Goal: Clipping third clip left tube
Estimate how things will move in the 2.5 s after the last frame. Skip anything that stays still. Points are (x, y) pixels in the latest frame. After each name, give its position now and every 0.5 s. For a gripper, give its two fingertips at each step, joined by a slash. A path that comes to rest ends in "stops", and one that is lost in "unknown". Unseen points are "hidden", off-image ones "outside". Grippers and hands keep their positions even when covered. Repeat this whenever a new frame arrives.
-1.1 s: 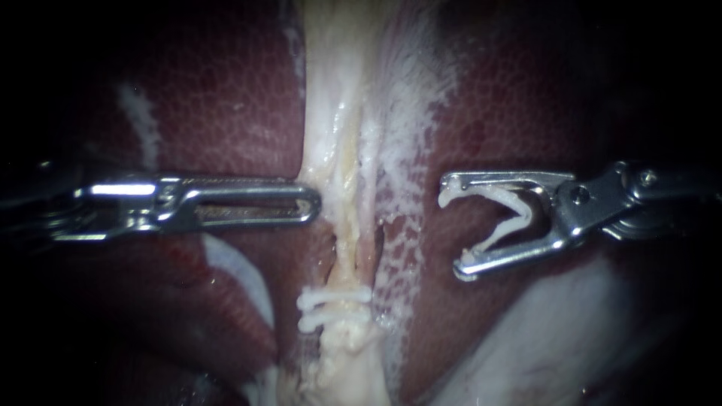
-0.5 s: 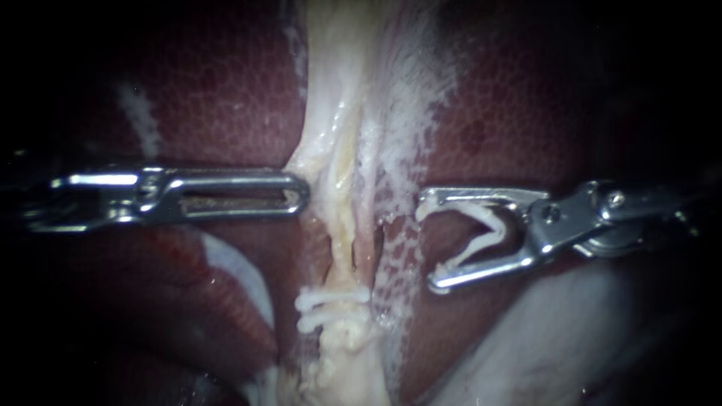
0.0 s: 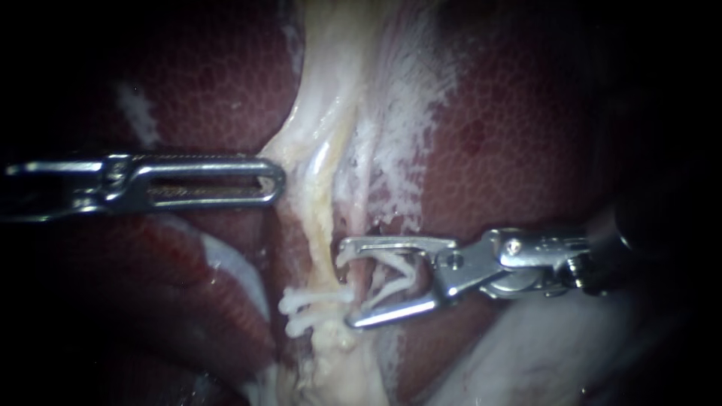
white surgical clip: (378, 277) (342, 285) (307, 293) (310, 264) (314, 246) (312, 238)
right gripper: (340, 246)/(349, 323) (302, 254)/(312, 331) (265, 262)/(276, 339) (268, 231)/(283, 308) (269, 225)/(280, 286) (267, 236)/(270, 258)

